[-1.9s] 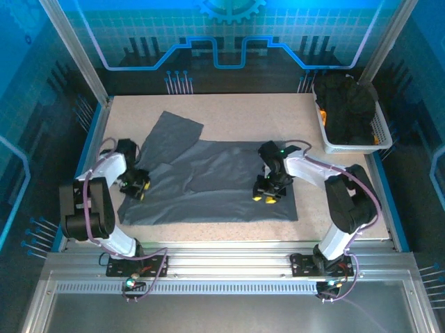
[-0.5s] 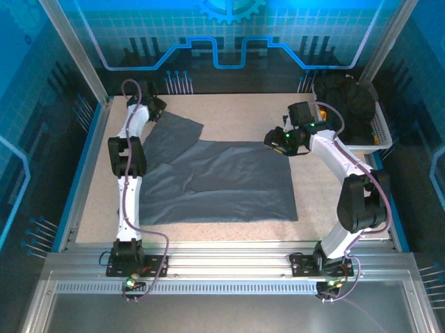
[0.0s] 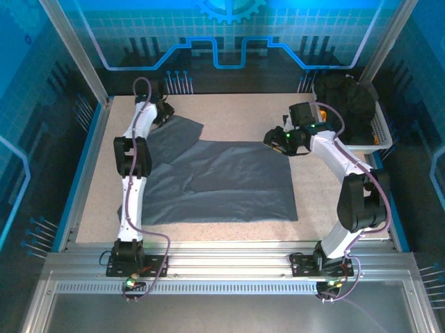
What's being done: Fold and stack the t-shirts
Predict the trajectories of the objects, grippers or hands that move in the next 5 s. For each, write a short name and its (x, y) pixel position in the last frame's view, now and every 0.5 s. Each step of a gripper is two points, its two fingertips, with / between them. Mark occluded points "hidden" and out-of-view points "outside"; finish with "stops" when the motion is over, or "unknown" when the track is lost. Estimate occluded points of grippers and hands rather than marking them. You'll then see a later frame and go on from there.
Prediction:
dark grey t-shirt: (206, 177) (206, 177) (206, 177) (206, 177) (206, 179) (207, 186) (208, 192) stops
robot's left gripper: (162, 123)/(169, 117) (164, 126)/(164, 126) (166, 116)/(166, 116) (169, 121)/(169, 120) (163, 125)/(163, 125) (141, 156)/(141, 156) (123, 171)/(123, 171) (124, 200)/(124, 200) (125, 204)/(125, 203) (128, 209)/(129, 209) (131, 210)/(131, 210)
robot's right gripper: (265, 143)/(274, 148) (272, 142)/(280, 147) (282, 138)/(289, 144) (280, 140)/(284, 145) (281, 144)/(281, 145) (286, 161)/(287, 161) (289, 173)/(289, 173) (289, 183)/(290, 183) (290, 184)/(291, 184) (291, 188)/(291, 189) (291, 189)/(293, 191)

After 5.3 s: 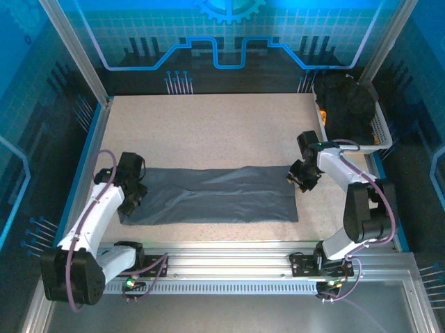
dark grey t-shirt: (209, 196) (209, 196) (209, 196) (210, 195) (213, 185) (216, 172) stops
robot's left gripper: (129, 208)/(137, 197) (133, 173)/(142, 163) (135, 173)/(144, 164) (138, 173)/(138, 173) (142, 165)/(142, 165) (142, 155)/(148, 147) (169, 157)/(179, 150) (174, 166)/(184, 161) (181, 168)/(181, 167) (186, 181)/(187, 180) (192, 196)/(199, 189)
robot's right gripper: (291, 182)/(298, 188) (285, 170)/(292, 174) (284, 171)/(292, 173) (289, 171)/(289, 171) (295, 161)/(296, 161) (289, 149)/(296, 152) (273, 141)/(284, 145) (255, 144)/(265, 147) (254, 144)/(264, 148) (254, 146)/(264, 149) (254, 149)/(264, 153)

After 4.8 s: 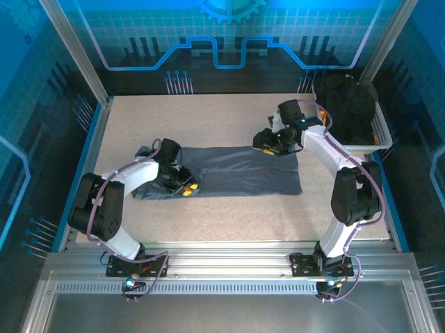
robot's left gripper: (191, 191)/(195, 188) (189, 184)/(196, 178) (156, 185)/(165, 175) (148, 188)/(153, 178) (153, 185)/(154, 185) (153, 212)/(153, 212) (144, 218)/(148, 210) (142, 183)/(148, 176) (144, 180)/(150, 174) (148, 179)/(149, 177) (146, 174)/(146, 174)
robot's right gripper: (254, 147)/(264, 151) (255, 154)/(264, 157) (244, 159)/(253, 162) (232, 160)/(242, 162) (231, 158)/(241, 160) (230, 156)/(239, 159) (229, 157)/(238, 160) (224, 157)/(232, 160) stops

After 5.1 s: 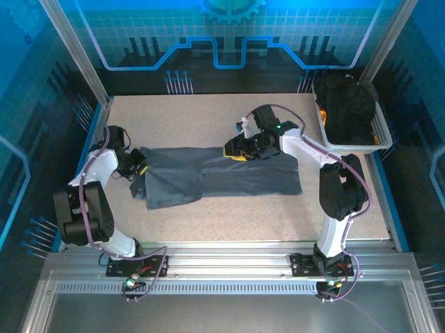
dark grey t-shirt: (214, 174) (215, 173) (216, 172) (216, 172) (219, 170) (239, 164) stops
robot's left gripper: (145, 169)/(145, 169) (144, 152)/(144, 152) (146, 155)/(147, 155) (138, 160)/(145, 153) (171, 174)/(175, 169) (209, 128)/(214, 121) (231, 117)/(237, 109) (216, 140)/(224, 133) (211, 217)/(222, 212) (213, 230)/(224, 226) (218, 230)/(218, 229)
robot's right gripper: (224, 155)/(232, 158) (225, 159)/(233, 162) (230, 161)/(239, 164) (269, 154)/(276, 157) (279, 162)/(285, 163) (268, 203)/(276, 204) (249, 200)/(259, 203) (271, 208)/(282, 212) (274, 221)/(279, 221) (270, 227)/(271, 227) (270, 227)/(271, 227)

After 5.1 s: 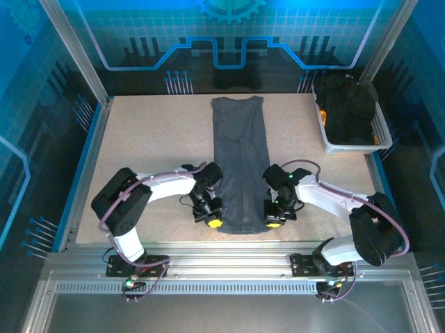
dark grey t-shirt: (241, 166) (241, 157) (241, 148) (241, 139) (241, 139) (240, 141) (239, 149) (239, 154) (238, 145) (237, 142) (237, 141)
robot's left gripper: (218, 226)/(218, 226) (223, 173)/(223, 172) (222, 144)/(222, 144) (209, 150)/(216, 141) (212, 187)/(219, 177) (220, 178)/(220, 178) (213, 198)/(213, 198) (213, 178)/(213, 178) (214, 130)/(214, 130) (211, 123)/(215, 113) (245, 166)/(251, 153)
robot's right gripper: (270, 225)/(270, 225) (267, 171)/(267, 171) (261, 142)/(261, 143) (259, 133)/(274, 141) (268, 174)/(279, 183) (268, 175)/(268, 175) (267, 194)/(267, 195) (269, 182)/(270, 183) (265, 134)/(265, 134) (260, 119)/(270, 128) (275, 134)/(283, 143)

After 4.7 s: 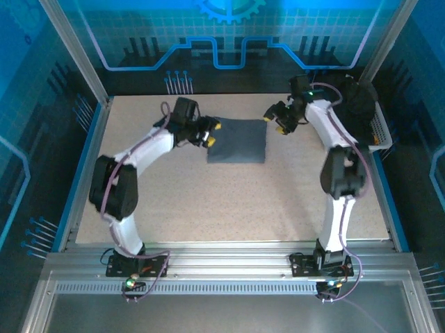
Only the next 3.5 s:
dark grey t-shirt: (237, 141) (237, 141) (229, 136) (182, 126) (147, 121) (140, 121) stops
robot's left gripper: (214, 139)/(219, 128) (252, 166)/(257, 153) (255, 156)/(255, 155) (198, 137)/(198, 137) (157, 134)/(157, 133) (155, 134)/(162, 114) (137, 151)/(160, 136) (129, 177)/(153, 171)
robot's right gripper: (266, 120)/(276, 129) (276, 142)/(285, 152) (283, 139)/(291, 149) (283, 136)/(290, 146) (274, 137)/(282, 146) (270, 124)/(284, 140) (296, 129)/(320, 140) (292, 164)/(317, 163)

